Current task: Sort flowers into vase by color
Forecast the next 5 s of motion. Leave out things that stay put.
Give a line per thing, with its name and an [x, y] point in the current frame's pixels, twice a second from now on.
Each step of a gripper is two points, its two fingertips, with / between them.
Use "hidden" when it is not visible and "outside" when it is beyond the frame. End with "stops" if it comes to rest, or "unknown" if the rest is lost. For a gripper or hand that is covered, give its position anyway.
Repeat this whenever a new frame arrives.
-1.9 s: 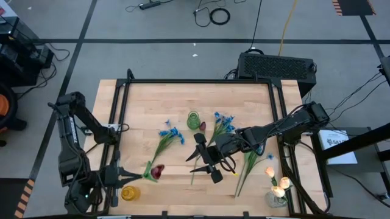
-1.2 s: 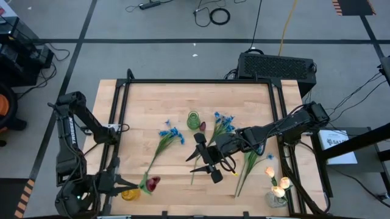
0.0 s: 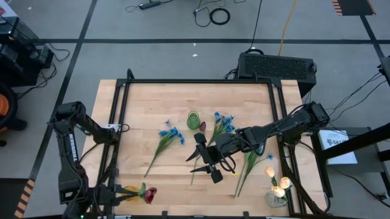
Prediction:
dark red tulip: [145, 194] [145, 194] [145, 194] [144, 191] [144, 186] stops
robot's left gripper: [139, 195]/[139, 195] [137, 193]/[137, 193] [137, 194]/[137, 195] [136, 191]/[136, 192] [134, 189]/[133, 197] [132, 186]/[129, 198] [132, 177]/[130, 189] [128, 160]/[128, 173] [134, 164]/[134, 177] [139, 190]/[138, 204] [140, 188]/[141, 201]
robot's right gripper: [190, 171]/[186, 162] [190, 171]/[186, 162] [190, 171]/[186, 162] [190, 171]/[186, 162] [189, 172]/[185, 163] [176, 176]/[173, 166] [165, 176]/[163, 167] [161, 178]/[159, 171] [159, 172]/[157, 169] stops

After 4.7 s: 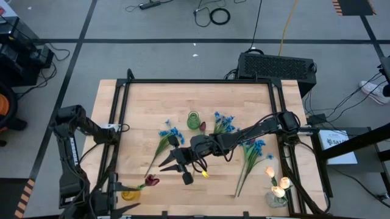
dark red tulip: [145, 184] [145, 184] [144, 185] [139, 189] [137, 185] [146, 182] [146, 178] [139, 171] [126, 175] [122, 181] [126, 186]
robot's left gripper: [140, 191]/[140, 204] [142, 185]/[144, 198] [143, 186]/[144, 191] [132, 195]/[132, 196] [133, 192]/[133, 193] [146, 187]/[146, 188] [145, 181]/[145, 181] [143, 175]/[143, 176] [130, 187]/[129, 188] [125, 191]/[124, 192] [122, 188]/[115, 198]

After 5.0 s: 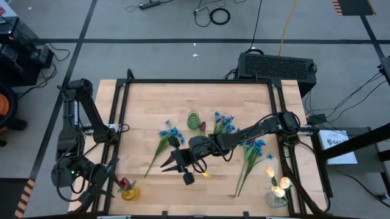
green glass vase: [193, 120] [193, 120] [193, 120] [193, 120] [193, 120] [193, 120] [193, 120] [192, 120] [192, 120] [189, 119] [182, 116]
robot's left gripper: [122, 188]/[115, 198] [126, 162]/[121, 172] [132, 135]/[132, 145] [138, 132]/[140, 142] [140, 124]/[143, 134] [141, 124]/[144, 133] [142, 126]/[144, 135] stops
robot's right gripper: [161, 171]/[160, 167] [166, 165]/[165, 162] [193, 144]/[193, 142] [194, 137]/[196, 135] [198, 136]/[200, 135] [196, 146]/[198, 145] [199, 147]/[201, 146] [194, 149]/[201, 145] [196, 151]/[200, 148] [198, 150]/[198, 150] [198, 151]/[198, 151]

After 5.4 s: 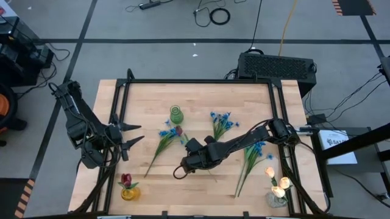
dark red tulip: [191, 148] [174, 139] [157, 120] [136, 136] [123, 144] [123, 141] [125, 141] [121, 142] [117, 142] stops
robot's left gripper: [142, 126]/[145, 136] [140, 122]/[144, 132] [141, 124]/[144, 134] [144, 132]/[145, 143] [146, 141]/[147, 154] [151, 138]/[153, 150] [149, 144]/[149, 147] [147, 142]/[147, 143] [140, 142]/[140, 143] stops
robot's right gripper: [193, 151]/[193, 151] [180, 147]/[180, 146] [169, 127]/[169, 127] [145, 145]/[145, 145] [138, 146]/[138, 146] [138, 143]/[138, 143] [139, 142]/[139, 142] [150, 142]/[150, 136] [174, 137]/[173, 124] [174, 119]/[174, 108] [185, 118]/[186, 109]

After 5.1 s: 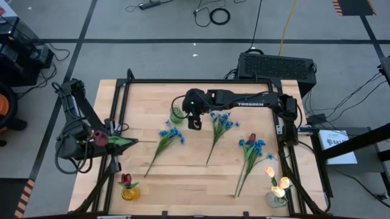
dark red tulip: [116, 141] [109, 137] [85, 132] [71, 143] [64, 163] [85, 167] [95, 173] [101, 178] [105, 180] [110, 186] [115, 192]
robot's left gripper: [139, 140]/[139, 141] [133, 142]/[133, 143] [110, 144]/[109, 145] [94, 158]/[93, 160] [90, 175]/[89, 177] [104, 181]/[103, 181] [112, 183]/[112, 183] [117, 186]/[116, 186] [117, 186]/[117, 186] [119, 183]/[115, 191] [116, 186]/[112, 194]
robot's right gripper: [186, 118]/[187, 109] [182, 122]/[184, 112] [182, 125]/[183, 115] [182, 129]/[182, 119] [179, 128]/[180, 118] stops

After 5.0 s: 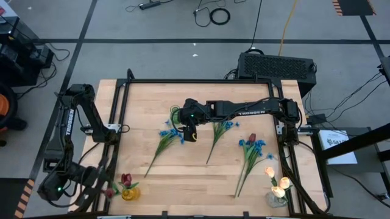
dark red tulip: [115, 192] [112, 183] stops
robot's left gripper: [116, 186]/[112, 194] [115, 176]/[111, 184] [105, 171]/[100, 177] [120, 151]/[117, 158] [129, 139]/[127, 147] [143, 139]/[143, 147] [157, 137]/[158, 145] [169, 144]/[169, 145] [168, 138]/[168, 140] [162, 138]/[162, 140] [166, 143]/[166, 145]
robot's right gripper: [178, 128]/[179, 118] [178, 128]/[179, 118] [179, 129]/[179, 119] [178, 129]/[179, 119] [177, 129]/[178, 119] [179, 131]/[179, 120] [193, 130]/[196, 119] [214, 141]/[218, 130] [212, 140]/[217, 130] [216, 139]/[222, 130] [222, 137]/[230, 130]

